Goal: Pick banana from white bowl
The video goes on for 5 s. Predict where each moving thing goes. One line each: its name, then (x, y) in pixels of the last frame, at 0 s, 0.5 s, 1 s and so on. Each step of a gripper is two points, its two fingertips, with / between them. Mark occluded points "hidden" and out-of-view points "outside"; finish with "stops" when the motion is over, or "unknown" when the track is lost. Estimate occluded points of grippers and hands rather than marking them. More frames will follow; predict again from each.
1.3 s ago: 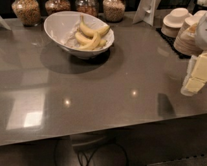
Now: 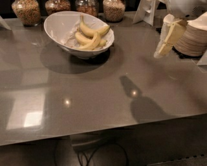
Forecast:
robot gripper: (158, 57)/(157, 1) (152, 55)/(152, 1) (141, 51)/(138, 1) (133, 47)/(127, 1) (136, 45)/(129, 1) (126, 38)/(115, 0) (112, 31)/(97, 0) (105, 31)/(82, 7) (102, 36)/(82, 20) (105, 42)/(86, 27) (106, 45)/(88, 33)

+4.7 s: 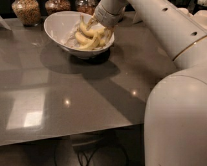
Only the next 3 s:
yellow banana: (90, 43) (90, 44) (90, 44) (89, 44) (89, 44) (92, 42) (96, 38)
robot gripper: (106, 44)/(87, 29) (105, 45)/(88, 34) (105, 46)/(88, 39) (102, 47)/(90, 40) (101, 47)/(91, 40) (106, 43)/(95, 37) (110, 39)/(100, 32)

